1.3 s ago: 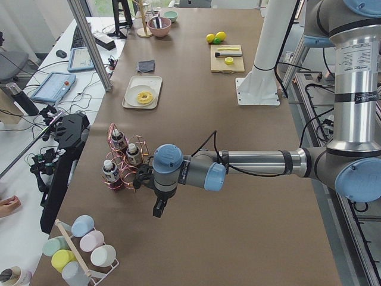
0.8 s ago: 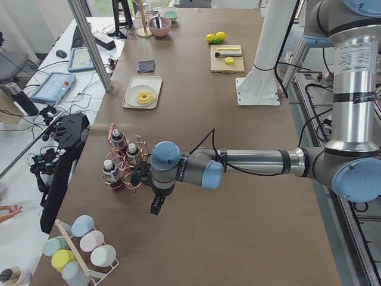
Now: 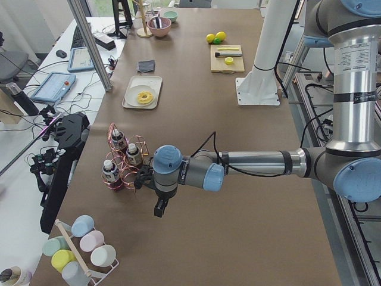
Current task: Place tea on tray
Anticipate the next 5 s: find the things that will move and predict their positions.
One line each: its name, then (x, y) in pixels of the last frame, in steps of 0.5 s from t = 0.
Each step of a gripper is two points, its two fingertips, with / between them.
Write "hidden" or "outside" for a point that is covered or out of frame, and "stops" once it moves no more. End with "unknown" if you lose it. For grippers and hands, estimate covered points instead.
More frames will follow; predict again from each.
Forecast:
robot's left gripper: (161, 213)/(170, 192) (163, 213)/(171, 193) (165, 206)/(173, 186) (169, 183)/(173, 164) (157, 164)/(160, 146) (142, 153)/(148, 137) (136, 153)/(143, 138) (132, 155)/(140, 141) (131, 154)/(139, 141) (128, 151)/(135, 137) (129, 154)/(136, 140)

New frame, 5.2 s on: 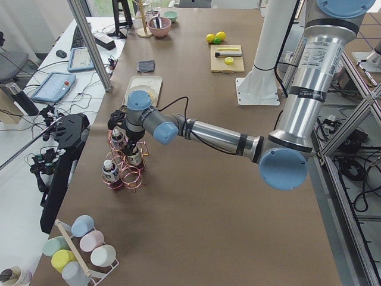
tea bottle with white cap: (135, 157) (133, 154) (131, 150) (130, 146) (138, 130) (145, 115) (170, 98) (180, 82) (184, 75) (187, 74) (190, 76)
robot's left gripper: (130, 155)/(137, 141) (130, 154)/(136, 144) (130, 150)/(133, 145) (123, 138)/(126, 132) (126, 117)/(129, 111) (141, 103)/(143, 98) (167, 88)/(168, 84) (183, 71)/(183, 67) (181, 64)/(181, 60) (188, 64)/(188, 61) (192, 66)/(192, 62)

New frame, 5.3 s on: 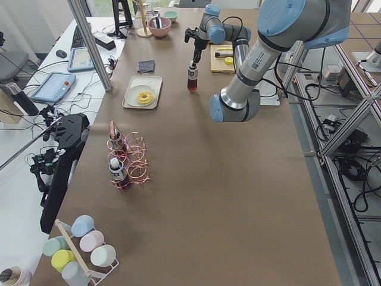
robot's left gripper: (193, 67)/(193, 64) (193, 68)/(194, 65) (194, 68)/(194, 60) (184, 68)/(186, 59) (170, 94)/(175, 85) (166, 121)/(174, 111) (169, 155)/(177, 141) (174, 187)/(183, 170) (176, 200)/(182, 180) (176, 201)/(182, 181) (173, 199)/(179, 179)
robot's right gripper: (193, 0)/outside (193, 0)/outside (193, 0)/outside outside outside (186, 6)/(186, 1) (182, 17)/(183, 13) (184, 28)/(185, 23) (187, 37)/(189, 32) (193, 48)/(195, 42) (193, 59)/(194, 52)

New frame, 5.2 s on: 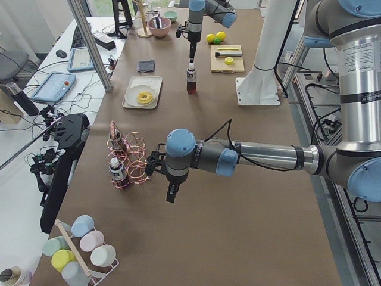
tea bottle with white cap: (192, 79) (192, 79) (192, 79) (192, 79) (192, 79) (184, 73) (175, 66) (165, 59) (153, 61) (143, 64) (143, 66)
robot's left gripper: (172, 198)/(178, 178) (172, 201)/(178, 181) (172, 203)/(178, 183) (172, 204)/(178, 183) (172, 204)/(178, 183) (172, 204)/(178, 183) (173, 205)/(178, 184) (172, 206)/(178, 185) (167, 206)/(173, 185) (164, 204)/(170, 183) (162, 203)/(168, 182)
robot's right gripper: (192, 61)/(194, 54) (193, 61)/(194, 54) (192, 62)/(194, 54) (190, 65)/(191, 57) (191, 66)/(192, 61) (191, 65)/(191, 62) (182, 54)/(183, 51) (162, 46)/(164, 43) (143, 47)/(144, 44) (139, 52)/(141, 49) (140, 56)/(142, 54)

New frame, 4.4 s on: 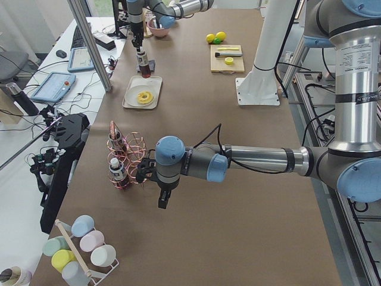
robot's left gripper: (164, 204)/(170, 183) (162, 203)/(169, 182) (162, 203)/(168, 182) (161, 202)/(168, 182) (161, 202)/(168, 181) (161, 202)/(168, 181) (163, 204)/(169, 183) (163, 206)/(169, 185) (164, 211)/(170, 190) (167, 218)/(171, 196) (166, 218)/(170, 196)
robot's right gripper: (139, 50)/(141, 47) (140, 56)/(142, 53) (140, 56)/(141, 53) (139, 57)/(140, 54) (137, 58)/(140, 52) (141, 48)/(145, 41) (160, 29)/(162, 22) (168, 14)/(167, 7) (174, 0)/outside (184, 2)/outside (188, 1)/outside

